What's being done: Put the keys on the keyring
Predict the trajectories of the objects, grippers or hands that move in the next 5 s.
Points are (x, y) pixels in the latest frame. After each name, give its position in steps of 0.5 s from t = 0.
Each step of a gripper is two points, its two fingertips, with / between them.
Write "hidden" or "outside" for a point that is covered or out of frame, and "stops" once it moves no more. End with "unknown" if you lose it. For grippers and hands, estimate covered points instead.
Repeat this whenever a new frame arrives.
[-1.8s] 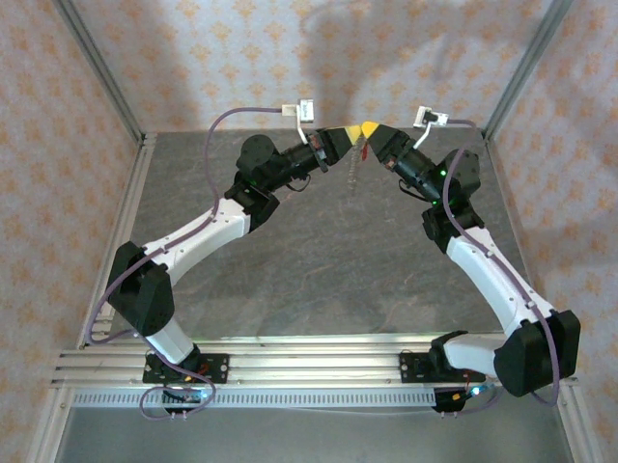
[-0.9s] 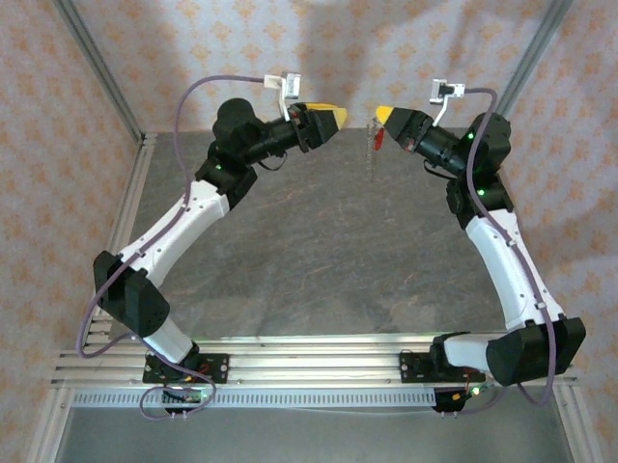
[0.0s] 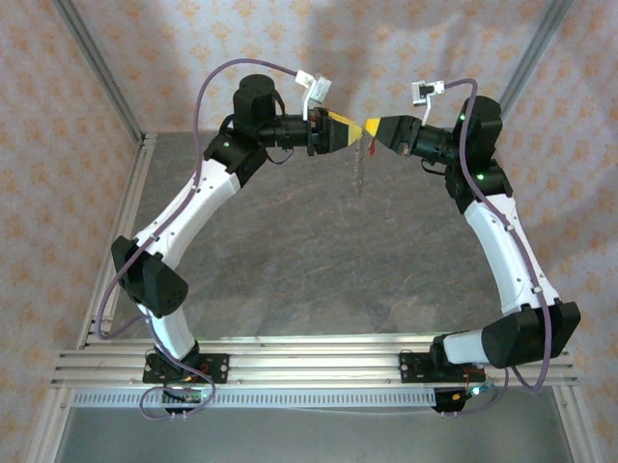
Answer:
metal plate with keyrings: (359, 165) (361, 165) (360, 165) (364, 164) (364, 162) (364, 163) (360, 162) (365, 163) (368, 165) (373, 169) (370, 171)
robot's left gripper: (356, 125)/(360, 130) (364, 131)/(365, 133) (365, 133)/(365, 133) (360, 124)/(360, 124) (363, 124)/(363, 124) (368, 127)/(368, 127) (368, 127)/(368, 127) (368, 127)/(368, 127) (368, 127)/(368, 127) (370, 134)/(370, 134) (371, 138)/(371, 138)
robot's right gripper: (366, 124)/(366, 124) (366, 125)/(366, 125) (378, 123)/(382, 124) (395, 135)/(400, 137) (382, 132)/(385, 133) (374, 131)/(377, 130) (372, 141)/(373, 140) (378, 153)/(380, 151) (396, 148)/(401, 150) (400, 168)/(408, 170) (382, 163)/(391, 163)

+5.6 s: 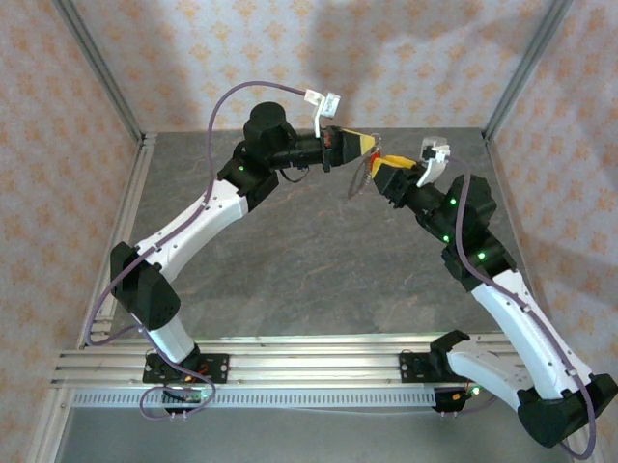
metal plate with keyrings: (362, 175) (363, 174) (364, 179) (364, 183) (364, 183) (365, 185) (367, 188) (368, 187) (368, 184) (372, 189) (370, 192)
red-headed key: (375, 160) (375, 161) (377, 163) (378, 166) (381, 167) (385, 169) (386, 170) (385, 165) (383, 160) (386, 162) (388, 169)
robot's left gripper: (372, 139)/(372, 139) (372, 139)/(372, 139) (372, 143)/(372, 143) (373, 148)/(373, 148) (374, 149)/(374, 149) (375, 149)/(375, 149) (371, 153)/(371, 153) (367, 152)/(367, 152) (368, 149)/(368, 149) (371, 156)/(371, 156) (368, 163)/(368, 163)
robot's right gripper: (376, 161)/(385, 159) (381, 158)/(391, 156) (381, 168)/(393, 165) (369, 175)/(379, 171) (374, 171)/(380, 169) (381, 173)/(381, 173) (384, 177)/(384, 177) (381, 169)/(381, 169) (376, 166)/(376, 166) (388, 169)/(388, 169) (401, 178)/(401, 178)

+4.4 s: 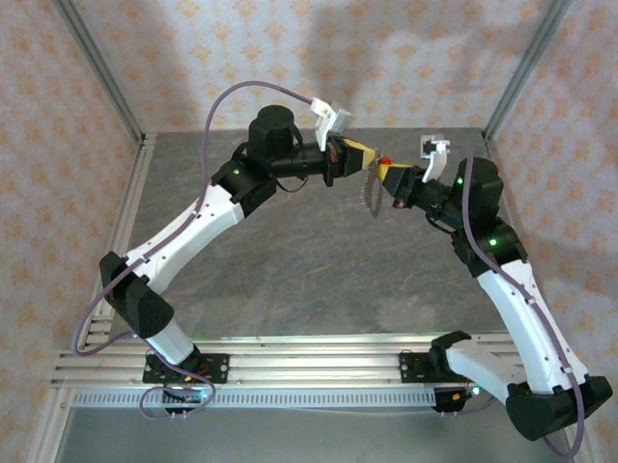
metal plate with keyrings: (372, 188) (370, 192) (369, 195) (371, 200) (367, 201) (361, 199) (358, 202) (357, 205) stops
red-headed key: (385, 161) (388, 168) (391, 175) (385, 180) (378, 183) stops
robot's left gripper: (372, 153)/(372, 153) (369, 162)/(369, 162) (365, 165)/(366, 166) (344, 174)/(353, 179) (345, 168)/(357, 176) (342, 161)/(350, 170) (350, 159)/(355, 169) (358, 170)/(360, 179) (363, 177)/(364, 182) stops
robot's right gripper: (382, 168)/(382, 168) (400, 178)/(400, 178) (393, 181)/(393, 181) (384, 186)/(384, 186) (377, 189)/(377, 189) (372, 189)/(372, 189) (369, 188)/(369, 188) (369, 188)/(369, 188) (369, 187)/(369, 187) (370, 187)/(370, 187) (375, 187)/(375, 187)

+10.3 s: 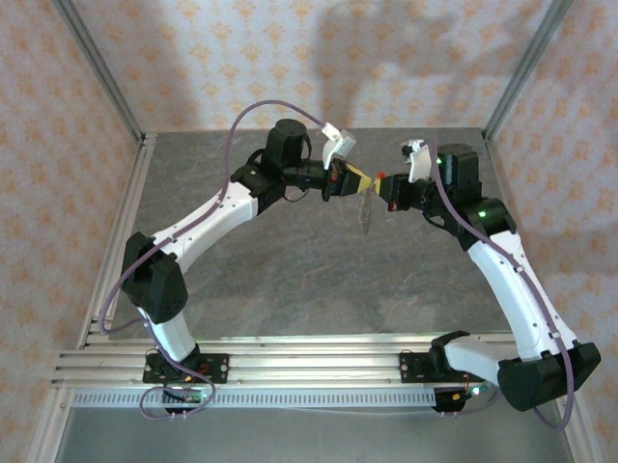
metal plate with keyrings: (365, 208) (370, 204) (369, 201) (369, 204) (370, 206) (371, 205) (371, 205) (372, 205) (376, 205) (377, 200) (374, 198)
robot's left gripper: (369, 181)/(369, 181) (373, 174)/(373, 174) (373, 171)/(373, 171) (376, 175)/(376, 175) (376, 176)/(376, 176) (376, 177)/(376, 177) (376, 175)/(376, 175) (376, 174)/(376, 174) (376, 175)/(376, 175) (377, 172)/(377, 172) (377, 165)/(377, 165)
robot's right gripper: (378, 183)/(378, 183) (384, 186)/(384, 186) (374, 181)/(374, 181) (388, 182)/(388, 182) (383, 193)/(383, 193) (382, 193)/(382, 193) (375, 190)/(375, 190) (388, 188)/(388, 188) (390, 189)/(390, 189) (390, 189)/(390, 189) (384, 188)/(384, 188)

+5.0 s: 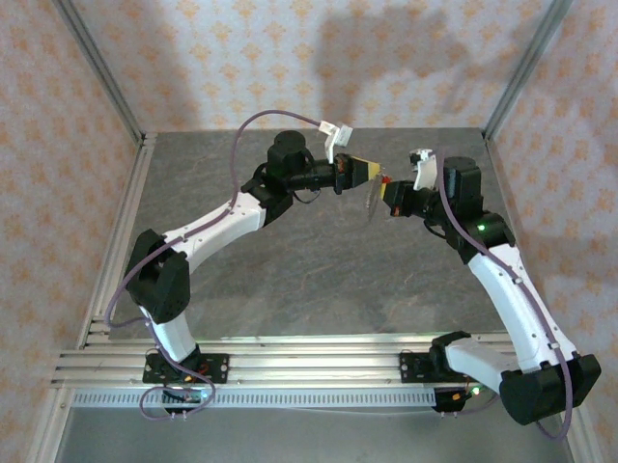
metal plate with keyrings: (374, 198) (377, 197) (379, 197) (377, 197) (378, 199) (379, 202) (379, 203) (379, 204) (381, 201) (383, 200) (386, 197)
red-headed key: (385, 179) (388, 178) (390, 176) (390, 175) (393, 178) (394, 180) (393, 179) (391, 178) (398, 178) (400, 177) (401, 172)
robot's left gripper: (377, 165)/(377, 165) (378, 167)/(378, 167) (380, 163)/(380, 163) (384, 166)/(384, 166) (383, 167)/(383, 167) (382, 173)/(382, 173) (383, 174)/(383, 174) (384, 174)/(384, 174) (384, 172)/(384, 172) (386, 172)/(386, 172) (389, 163)/(389, 163)
robot's right gripper: (384, 188)/(384, 188) (389, 186)/(389, 186) (388, 183)/(388, 183) (387, 181)/(387, 181) (394, 187)/(394, 187) (395, 189)/(395, 189) (396, 185)/(396, 185) (391, 185)/(391, 185) (398, 185)/(398, 185) (400, 186)/(400, 186) (399, 178)/(399, 178)

